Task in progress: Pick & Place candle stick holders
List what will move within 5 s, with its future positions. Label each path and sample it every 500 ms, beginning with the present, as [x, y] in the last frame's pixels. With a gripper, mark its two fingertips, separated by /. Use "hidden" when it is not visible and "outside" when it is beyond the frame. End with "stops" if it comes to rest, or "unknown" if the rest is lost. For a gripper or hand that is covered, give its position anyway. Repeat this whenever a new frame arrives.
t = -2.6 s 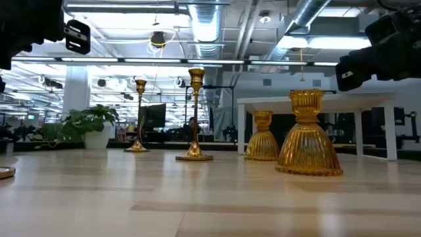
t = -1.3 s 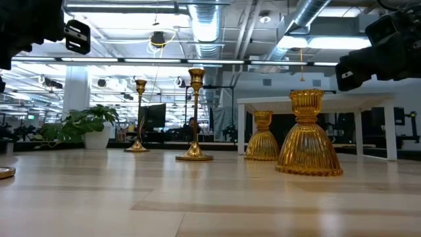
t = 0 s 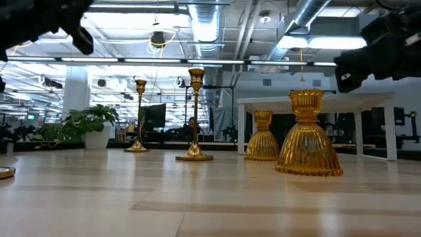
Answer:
left gripper: [72, 34]/[84, 43] [74, 22]/[95, 33] [75, 9]/[106, 22] [77, 2]/[113, 10] [114, 10]/[135, 13] [119, 43]/[135, 44] [115, 82]/[130, 82] [123, 105]/[137, 107] [130, 111]/[143, 110] [134, 109]/[147, 109] [140, 111]/[147, 111]

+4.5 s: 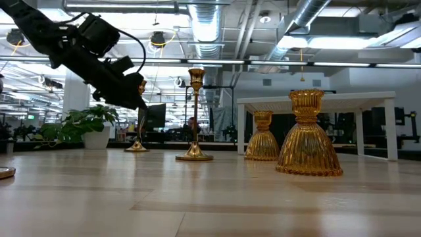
short brass candlestick holder: [139, 117] [139, 117] [147, 102] [171, 77] [204, 66] [236, 56] [250, 55] [256, 70] [261, 77] stops
left gripper: [134, 109]/[147, 109] [140, 111]/[147, 111] [148, 97]/[152, 97] [169, 72]/[173, 72] [201, 60]/[205, 60] [232, 48]/[236, 48] [248, 47]/[252, 47] [254, 64]/[258, 63] [259, 71]/[264, 70] stops

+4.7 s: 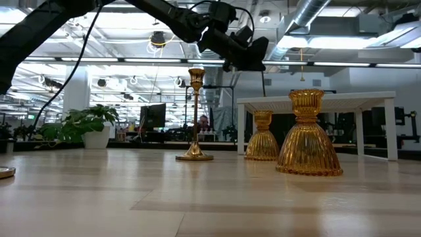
short brass candlestick holder: [262, 76] [263, 76] [262, 76] [262, 76] [262, 76] [262, 76] [262, 76] [265, 71] [266, 68] [269, 74] [269, 75]

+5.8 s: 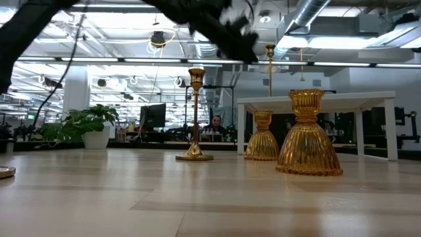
tall brass candlestick holder: [5, 172] [5, 172] [5, 172] [5, 172] [5, 172] [5, 172] [5, 172] [5, 172] [5, 172] [5, 142] [29, 20]
left gripper: [247, 63]/[257, 61] outside outside [31, 18]/[52, 29] [8, 39]/[26, 43] [0, 53]/[9, 50] [0, 62]/[9, 61] [0, 61]/[11, 61] [0, 56]/[12, 56] [1, 51]/[8, 52] [23, 31]/[30, 32]

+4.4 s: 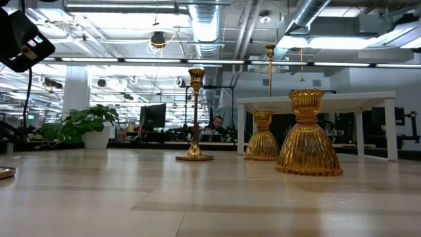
tall brass candlestick holder: [5, 172] [5, 20] [123, 20] [211, 16] [258, 18] [270, 29] [283, 39] [289, 48] [288, 52] stops
left gripper: [1, 55]/[8, 55] [1, 36]/[8, 38] [111, 10]/[117, 11] outside outside outside outside [288, 49]/[293, 48] [286, 54]/[292, 53] stops

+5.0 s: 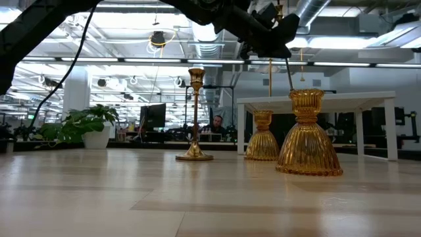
tall brass candlestick holder: [286, 54] [290, 57] [292, 61] [290, 62] [289, 61] [292, 59] [295, 59] [297, 57] [299, 56] [302, 61] [304, 65]
left gripper: [285, 57]/[291, 56] [284, 57]/[293, 55] [278, 58]/[290, 55] [272, 57]/[284, 55] outside outside outside outside outside outside outside
right gripper: outside outside outside outside [318, 38]/[325, 41] [301, 66]/[307, 70] [292, 70]/[297, 75] [293, 70]/[298, 73] [294, 70]/[298, 72] [298, 76]/[301, 78] [300, 81]/[304, 82]

